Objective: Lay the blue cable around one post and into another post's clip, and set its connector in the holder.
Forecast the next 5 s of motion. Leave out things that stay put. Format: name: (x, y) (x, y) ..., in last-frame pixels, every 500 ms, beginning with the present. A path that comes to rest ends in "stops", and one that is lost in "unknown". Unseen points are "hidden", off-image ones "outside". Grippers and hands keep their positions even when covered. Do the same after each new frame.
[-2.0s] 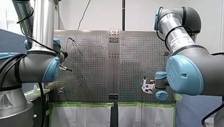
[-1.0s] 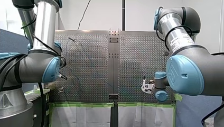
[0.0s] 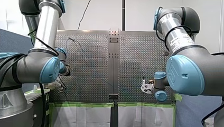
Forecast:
robot's left gripper: (68, 74) (68, 77) (61, 72) (53, 62) (53, 48) (53, 33) (60, 17) (66, 21) (67, 27) (67, 32) (65, 34)

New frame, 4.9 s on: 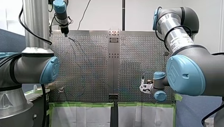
robot's left gripper: (66, 34) (65, 34) (65, 34) (69, 29) (75, 29) (84, 39) (94, 52) (100, 64) (101, 78) (102, 80) (104, 82)

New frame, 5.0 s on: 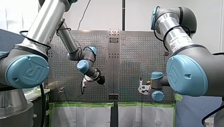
robot's left gripper: (104, 82) (108, 81) (112, 81) (115, 81) (115, 89) (115, 96) (114, 100) (115, 94) (116, 92) stops

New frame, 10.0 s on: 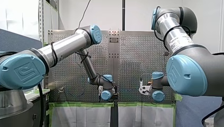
blue cable: (93, 74) (93, 74) (94, 74) (95, 74) (96, 74) (97, 74) (98, 75) stops
robot's left gripper: (115, 88) (116, 88) (117, 89) (123, 91) (130, 93) (130, 96) (129, 96) (127, 94) (126, 94) (128, 93) (128, 92)
robot's right gripper: (150, 86) (150, 86) (150, 86) (152, 88) (156, 87) (163, 88) (165, 92) (166, 93) (166, 91) (166, 92) (166, 98)

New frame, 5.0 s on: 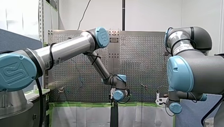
robot's left gripper: (128, 92) (128, 94) (129, 93) (130, 91) (129, 89) (129, 89) (128, 89) (129, 89) (132, 90) (134, 93) (133, 100)
robot's right gripper: (166, 98) (167, 98) (167, 96) (167, 94) (167, 92) (167, 91) stops

